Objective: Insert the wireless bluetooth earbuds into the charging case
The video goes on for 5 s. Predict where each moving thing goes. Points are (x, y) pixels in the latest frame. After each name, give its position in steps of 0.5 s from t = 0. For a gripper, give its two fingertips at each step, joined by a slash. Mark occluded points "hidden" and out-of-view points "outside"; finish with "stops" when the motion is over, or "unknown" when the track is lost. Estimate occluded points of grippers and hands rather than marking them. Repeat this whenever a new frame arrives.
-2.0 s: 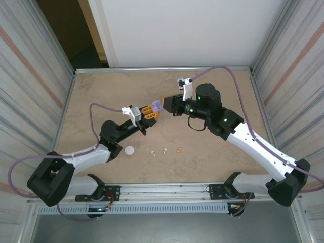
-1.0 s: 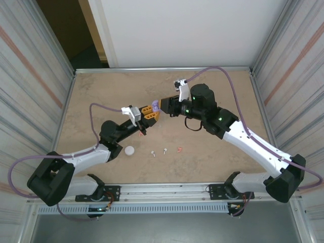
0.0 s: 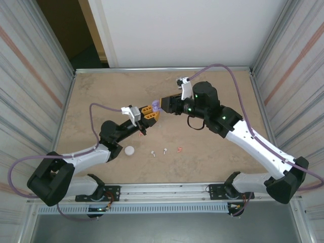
purple round charging case: (156, 106) (157, 100) (156, 93) (159, 94) (160, 95) (159, 94) (160, 94) (161, 95) (162, 94) (162, 95) (162, 97)
robot's left gripper: (157, 109)/(159, 112) (156, 103)/(158, 106) (156, 96)/(158, 99) (159, 98)/(161, 101) (159, 98)/(160, 101) (158, 98)/(159, 101) (160, 99)/(162, 102) stops
robot's right gripper: (161, 100)/(167, 98) (183, 96)/(195, 95) (190, 102)/(203, 103) (188, 104)/(200, 105) (182, 104)/(190, 102) (169, 97)/(173, 93) (159, 96)/(161, 92) (159, 97)/(161, 93) (160, 97)/(161, 93) (162, 97)/(163, 91) (164, 99)/(166, 91)

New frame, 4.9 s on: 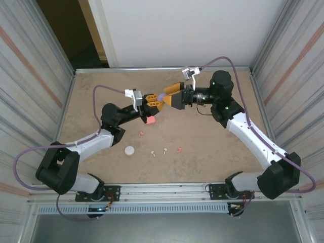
purple round charging case: (162, 97) (164, 99) (165, 100) (167, 101) (167, 101) (168, 100) (169, 104) (171, 109) (172, 120) (173, 127) (173, 127)
robot's left gripper: (162, 99)/(163, 102) (163, 100)/(164, 103) (166, 103)/(166, 106) (166, 103)/(166, 107) (166, 103)/(166, 106) (166, 98)/(167, 106) (158, 96)/(162, 106) (143, 91)/(152, 102) (139, 91)/(149, 100) stops
robot's right gripper: (164, 98)/(165, 91) (173, 105)/(176, 95) (171, 107)/(173, 96) (169, 107)/(170, 101) (169, 105)/(169, 101) (169, 105)/(170, 102) (172, 104)/(173, 102) (173, 112)/(175, 111) (173, 123)/(174, 124) (174, 127)/(176, 127) (174, 127)/(178, 128)

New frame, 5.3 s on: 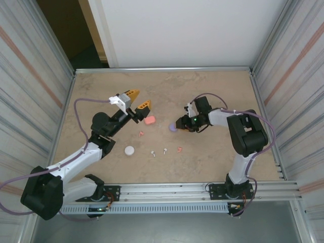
robot's left gripper: (139, 92)/(150, 101) (135, 90)/(147, 99) (130, 90)/(144, 98) (125, 91)/(140, 97) (101, 102)/(114, 97) (93, 114)/(103, 104) (94, 119)/(102, 108) (93, 121)/(101, 109) stops
robot's right gripper: (175, 127)/(180, 128) (177, 121)/(187, 121) (189, 114)/(202, 113) (196, 113)/(210, 108) (182, 114)/(194, 101) (169, 117)/(173, 100) (158, 124)/(157, 107) (154, 124)/(153, 110) (151, 124)/(149, 112) (152, 125)/(150, 115) (151, 124)/(150, 118)

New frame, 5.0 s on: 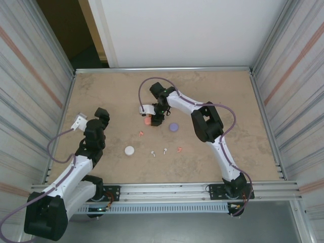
pink charging case: (149, 120) (150, 118) (162, 114) (173, 104) (177, 96) (178, 94) (177, 94) (177, 93) (177, 93) (177, 93) (172, 93)
robot's left gripper: (92, 122)/(100, 110) (92, 121)/(100, 109) (101, 108)/(111, 99) (128, 93)/(137, 91) (156, 92)/(163, 96) (166, 93)/(173, 99) (172, 94)/(177, 98) (174, 95)/(178, 98) (176, 97)/(178, 98) (176, 97)/(178, 98) (174, 98)/(175, 99)
robot's right gripper: (151, 124)/(150, 118) (153, 123)/(152, 116) (163, 118)/(163, 111) (174, 110)/(176, 102) (178, 102)/(181, 94) (179, 99)/(183, 91) (177, 100)/(181, 92) (177, 100)/(181, 92) (177, 98)/(181, 91) (177, 99)/(181, 90) (176, 104)/(183, 89)

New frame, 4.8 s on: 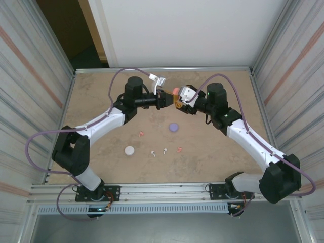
pink charging case: (177, 93) (165, 94) (158, 96) (153, 97) (151, 97) stops
robot's left gripper: (176, 97)/(178, 98) (164, 97)/(165, 99) (156, 97)/(158, 99) (151, 100)/(153, 102) stops
robot's right gripper: (176, 102)/(182, 90) (178, 107)/(188, 88) (178, 105)/(191, 88) (183, 100)/(196, 86) (177, 103)/(185, 90) (165, 101)/(171, 87) (156, 101)/(161, 86) (155, 99)/(160, 85) (154, 98)/(160, 83) (154, 95)/(159, 81) (154, 92)/(161, 78)

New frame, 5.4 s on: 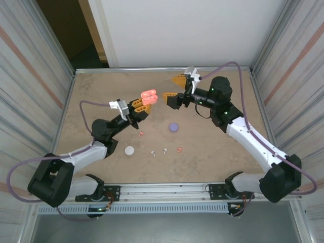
pink charging case: (149, 97) (145, 98) stops
robot's left gripper: (148, 102)/(150, 105) (144, 103)/(146, 106) (140, 104)/(142, 107) (140, 104)/(142, 108) (140, 104)/(142, 108) (140, 104)/(142, 108) (140, 104)/(142, 108) stops
robot's right gripper: (164, 93)/(173, 80) (170, 106)/(180, 99) (157, 123)/(165, 121) (144, 127)/(151, 125) (140, 130)/(146, 128) (139, 132)/(144, 130) (139, 133)/(143, 131) (139, 133)/(142, 131) (140, 133)/(142, 132) (144, 133)/(145, 133) (154, 121)/(156, 120)

